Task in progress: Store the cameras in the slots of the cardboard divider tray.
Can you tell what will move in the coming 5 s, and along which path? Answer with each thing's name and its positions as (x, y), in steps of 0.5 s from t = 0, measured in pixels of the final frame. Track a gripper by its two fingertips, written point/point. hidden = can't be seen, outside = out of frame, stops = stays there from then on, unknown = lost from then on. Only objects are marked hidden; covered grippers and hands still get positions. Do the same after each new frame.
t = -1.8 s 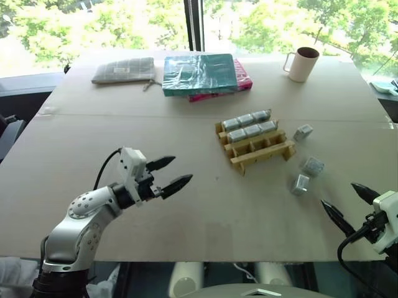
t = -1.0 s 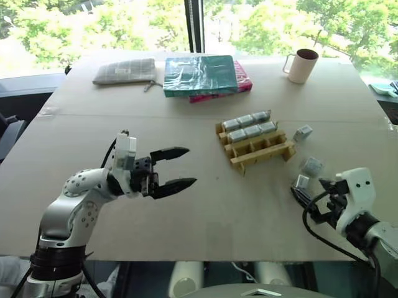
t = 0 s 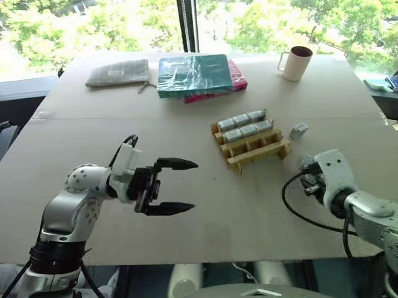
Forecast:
small silver wrapped camera: (307, 179) (244, 140) (241, 145) (239, 149) (241, 151) (243, 152) stops
left gripper: (198, 166)/(195, 206) (180, 163)/(188, 192) (176, 168)/(186, 197) (173, 171)/(186, 201) (172, 170)/(186, 200) (173, 169)/(187, 199) (183, 163)/(195, 196) (197, 152)/(205, 185) (199, 153)/(206, 186) (199, 156)/(205, 189) (200, 157)/(205, 192)
right gripper: (301, 179)/(312, 176) (238, 146)/(243, 135) (235, 152)/(237, 139) (234, 157)/(235, 143) (236, 159)/(236, 145) (238, 160)/(235, 141) (244, 158)/(240, 118) (283, 140)/(311, 125) (292, 150)/(320, 137) (294, 168)/(315, 150) (298, 173)/(314, 157)

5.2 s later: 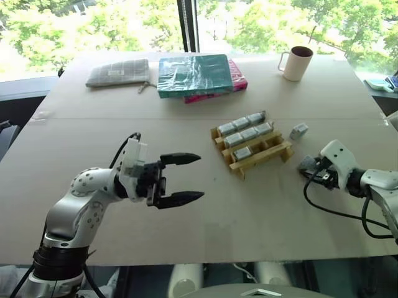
small silver wrapped camera: (308, 166) (284, 139) (267, 145) (267, 140) (266, 136) (261, 143) (260, 142) (257, 144) (256, 144) stops
left gripper: (201, 158)/(205, 193) (237, 135)/(250, 149) (264, 138)/(269, 142) (263, 137)/(268, 142) (261, 131)/(267, 138) (257, 140)/(262, 145) (256, 137)/(261, 142) (254, 120)/(259, 125) (215, 138)/(221, 151) (192, 153)/(198, 171) (193, 152)/(198, 173)
right gripper: (300, 171)/(314, 158) (278, 153)/(290, 127) (257, 155)/(270, 132) (273, 159)/(290, 133) (304, 172)/(329, 141) (311, 177)/(338, 147) (312, 178)/(339, 148) (302, 173)/(329, 143) (304, 154)/(317, 125) (301, 145)/(303, 119) (297, 142)/(299, 119)

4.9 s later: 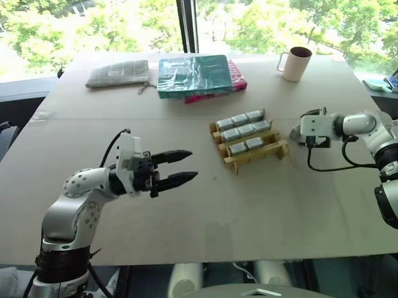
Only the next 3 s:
small silver wrapped camera: (298, 132) (292, 130) (289, 117) (266, 132) (265, 133) (271, 137) (272, 140)
right gripper: (298, 143)/(300, 117) (292, 135)/(292, 126) (291, 124)/(294, 112) (268, 138)/(269, 126) (266, 138)/(268, 128) (272, 142)/(273, 132) (273, 145)/(273, 135)

